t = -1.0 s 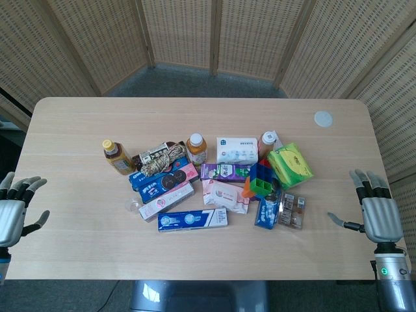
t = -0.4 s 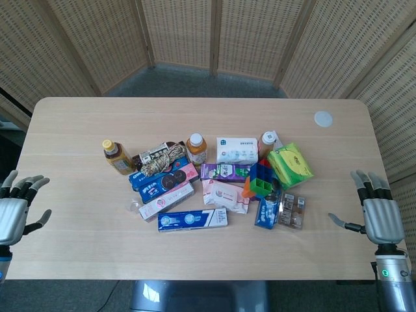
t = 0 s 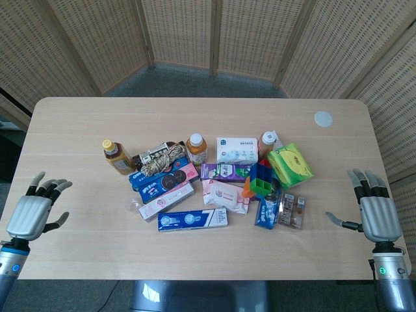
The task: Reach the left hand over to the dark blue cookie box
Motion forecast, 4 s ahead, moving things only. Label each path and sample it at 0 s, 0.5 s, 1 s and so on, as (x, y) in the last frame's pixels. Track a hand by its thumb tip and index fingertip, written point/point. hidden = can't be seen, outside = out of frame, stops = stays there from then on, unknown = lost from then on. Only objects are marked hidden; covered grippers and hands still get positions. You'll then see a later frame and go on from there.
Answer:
dark blue cookie box: (159, 174) (159, 174) (159, 174) (162, 172) (164, 172) (162, 174) (159, 178) (154, 182) (155, 181)
blue and pink cookie box: (168, 183) (168, 183) (168, 183) (168, 183) (170, 183) (169, 185) (166, 187) (163, 190) (163, 190)
bundle of rope: (163, 159) (163, 159) (163, 159) (164, 159) (166, 159) (164, 162) (161, 165) (156, 168) (156, 168)
small clear plastic container: (133, 205) (133, 205) (133, 205) (133, 205) (134, 207) (133, 209) (132, 213) (127, 213) (121, 201)
left robot hand: (68, 213)/(72, 183) (96, 216)/(105, 189) (117, 215)/(128, 189) (132, 218)/(142, 194) (136, 218)/(146, 195) (135, 220)/(143, 199) (135, 220)/(138, 204) (132, 219)/(134, 205) (129, 207)/(130, 194)
right robot hand: (326, 212)/(349, 170) (330, 214)/(354, 172) (333, 214)/(358, 172) (338, 215)/(364, 174) (340, 215)/(367, 174) (341, 215)/(367, 174) (338, 214)/(365, 172) (337, 213)/(364, 172) (335, 213)/(361, 172)

